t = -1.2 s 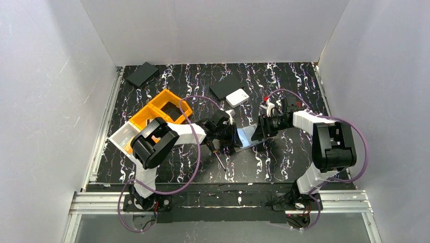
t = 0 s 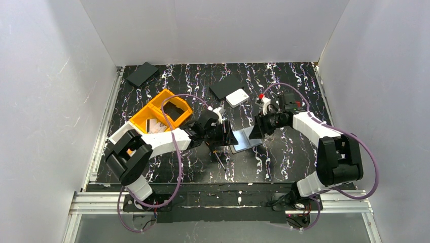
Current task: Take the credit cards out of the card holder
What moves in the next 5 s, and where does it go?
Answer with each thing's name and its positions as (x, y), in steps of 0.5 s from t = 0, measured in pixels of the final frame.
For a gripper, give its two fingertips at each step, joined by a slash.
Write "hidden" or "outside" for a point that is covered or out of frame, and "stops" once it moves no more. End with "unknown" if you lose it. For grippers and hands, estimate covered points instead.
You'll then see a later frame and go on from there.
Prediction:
robot's left gripper: (230, 144)/(237, 143) (243, 141)/(250, 141) (243, 145)/(248, 144) (244, 146)/(250, 145) (245, 146)/(250, 146) (244, 146)/(249, 146) (237, 144)/(243, 144) (240, 144)/(245, 144) stops

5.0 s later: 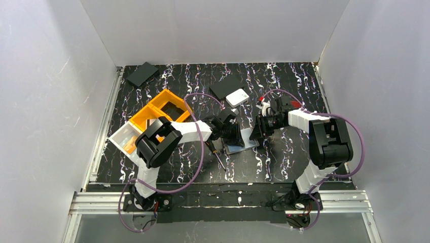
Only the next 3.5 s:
robot's left gripper: (242, 144)/(243, 144) (242, 145)/(243, 144) (243, 145)/(243, 145) (243, 145)/(243, 145) (243, 145)/(243, 145) (243, 145)/(246, 144) (235, 145)/(242, 144) (226, 144)/(234, 144)
robot's right gripper: (250, 138)/(253, 138) (251, 138)/(255, 137) (251, 135)/(254, 134) (250, 136)/(253, 135) (249, 138)/(252, 137) (247, 140)/(249, 140) (246, 140)/(249, 140) (239, 143)/(242, 142)

